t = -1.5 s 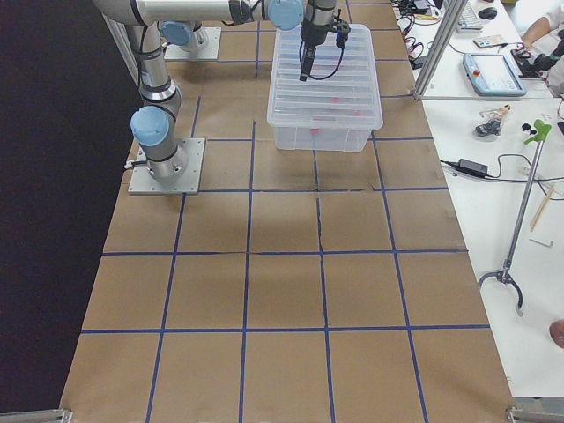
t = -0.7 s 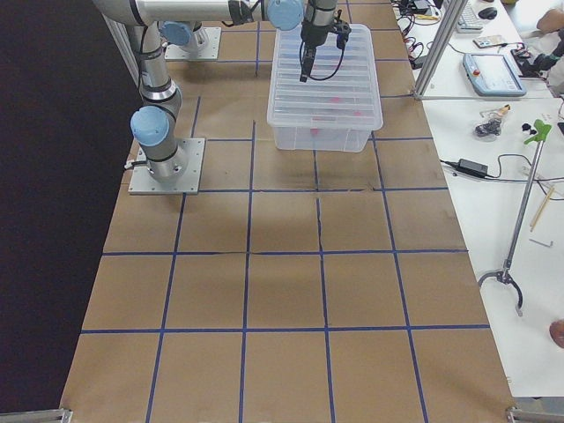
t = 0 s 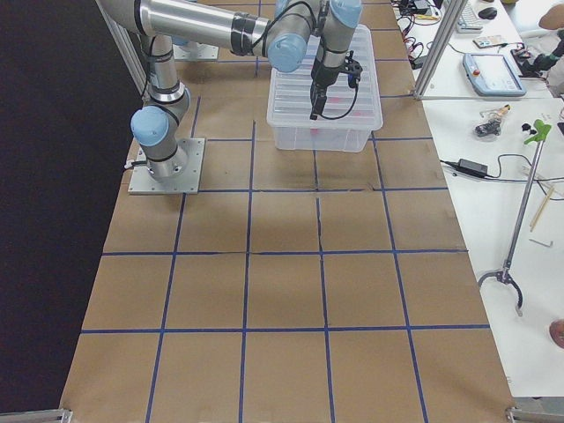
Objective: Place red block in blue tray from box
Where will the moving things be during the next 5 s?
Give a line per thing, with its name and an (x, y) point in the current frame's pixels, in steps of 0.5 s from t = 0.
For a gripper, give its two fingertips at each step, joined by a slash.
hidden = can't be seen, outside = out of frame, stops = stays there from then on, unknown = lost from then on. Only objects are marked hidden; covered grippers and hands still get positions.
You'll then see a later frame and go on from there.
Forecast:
clear plastic box lid: (324, 74) (324, 74) (324, 74) (324, 76) (325, 81) (324, 91) (324, 100) (325, 105) (326, 110) stops
robot's left gripper: outside outside outside outside outside outside outside (320, 0)/(299, 2) (324, 17)/(303, 17) (323, 42)/(303, 42) (324, 59)/(305, 58)
robot's right gripper: (313, 99)/(312, 118) (310, 115)/(309, 134) (308, 120)/(309, 139) (309, 128)/(312, 148) (310, 134)/(315, 153) (309, 146)/(314, 167) (307, 158)/(313, 179) (310, 168)/(317, 189) (311, 169)/(319, 190) (311, 136)/(313, 157) (314, 85)/(312, 105)

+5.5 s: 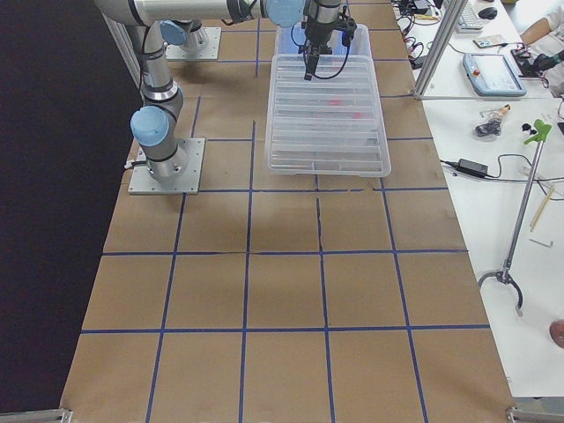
clear plastic box lid: (326, 112) (326, 112) (326, 112) (326, 112) (326, 112) (326, 112) (326, 112) (326, 112) (326, 109) (326, 105) (326, 94)
robot's left gripper: (321, 67)/(303, 66) (317, 70)/(309, 70) (320, 58)/(313, 58) (319, 29)/(311, 29) (316, 3)/(308, 4) (317, 12)/(310, 12) (318, 27)/(311, 26) (315, 37)/(309, 36) (322, 34)/(308, 33) (324, 13)/(305, 13) outside
robot's right gripper: (310, 60)/(307, 79) (308, 59)/(305, 77) (308, 62)/(305, 79) (308, 60)/(306, 78) (308, 62)/(306, 79) (313, 83)/(312, 101) (319, 142)/(317, 163) (316, 179)/(314, 203) (308, 175)/(306, 199) (309, 167)/(307, 191) (312, 152)/(312, 175)

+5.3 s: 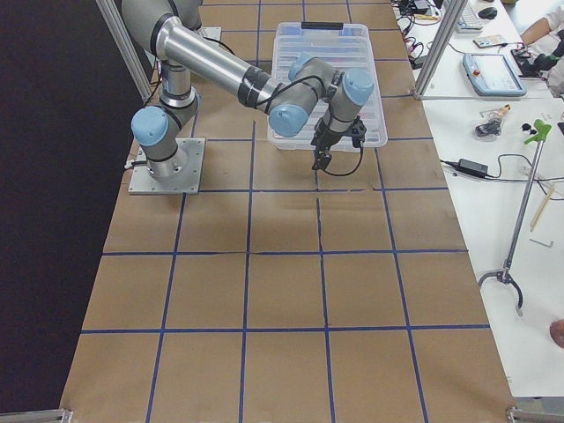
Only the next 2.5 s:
robot's right gripper: (313, 145)/(314, 168) (314, 134)/(317, 157) (314, 129)/(316, 152) (316, 108)/(319, 129) (308, 78)/(307, 97) (302, 66)/(300, 84)

